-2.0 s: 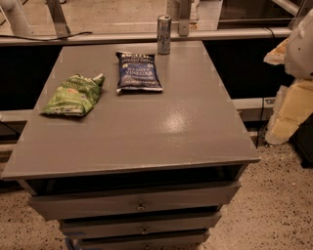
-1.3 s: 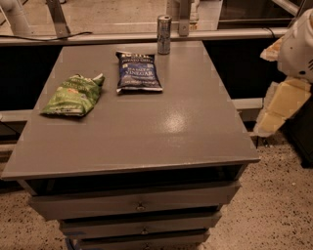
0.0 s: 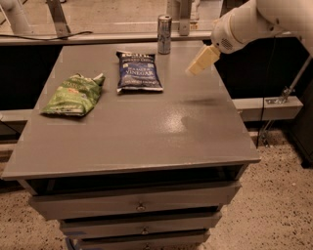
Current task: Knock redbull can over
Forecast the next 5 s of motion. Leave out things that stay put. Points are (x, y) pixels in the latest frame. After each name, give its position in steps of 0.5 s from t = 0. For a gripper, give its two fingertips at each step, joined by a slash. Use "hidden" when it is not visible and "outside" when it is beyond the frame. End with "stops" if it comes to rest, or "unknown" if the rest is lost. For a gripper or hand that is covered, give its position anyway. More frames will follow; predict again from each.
silver Red Bull can: (164, 35) (164, 35) (164, 35) (164, 35) (164, 35) (164, 35) (164, 35) (164, 35) (164, 35) (166, 34) (170, 34)
robot gripper with yellow fingers: (189, 72)/(211, 24) (180, 63)/(204, 26) (180, 63)/(204, 26) (177, 61)/(201, 27) (171, 53)/(192, 27) (163, 46)/(181, 25) (156, 43)/(171, 24) (149, 41)/(164, 24) (147, 40)/(160, 25) (156, 38)/(162, 29) (163, 37)/(166, 31)

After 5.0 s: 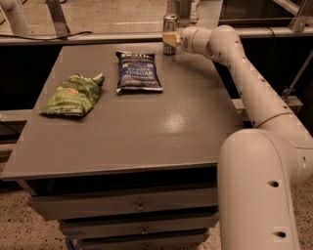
silver Red Bull can: (170, 34) (176, 31) (180, 28) (174, 31) (164, 36) (159, 41) (153, 46) (154, 56) (155, 65) (167, 70) (181, 76)
robot gripper with yellow fingers: (163, 37)/(166, 31) (168, 34)/(171, 28) (172, 32)/(176, 25) (167, 37)/(169, 29) (159, 44)/(160, 34) (154, 50)/(155, 40) (149, 56)/(149, 45) (152, 66)/(151, 55) (155, 76)/(153, 64) (167, 81)/(165, 70) (180, 87)/(178, 75)

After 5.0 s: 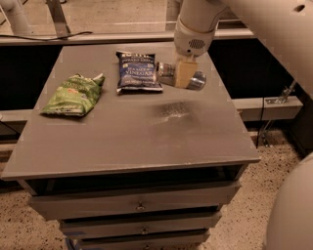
silver Red Bull can: (181, 76) (182, 91) (179, 101) (177, 106) (175, 104) (174, 102) (175, 105) (174, 104) stops
robot gripper with yellow fingers: (180, 87)/(178, 75) (182, 101)/(180, 89) (180, 111)/(178, 97) (177, 116)/(175, 102) (177, 121)/(171, 96) (178, 127)/(166, 88) (178, 129)/(164, 82) (176, 116)/(163, 63) (182, 94)/(168, 36) (195, 70)/(179, 8) (220, 58)/(203, 0)

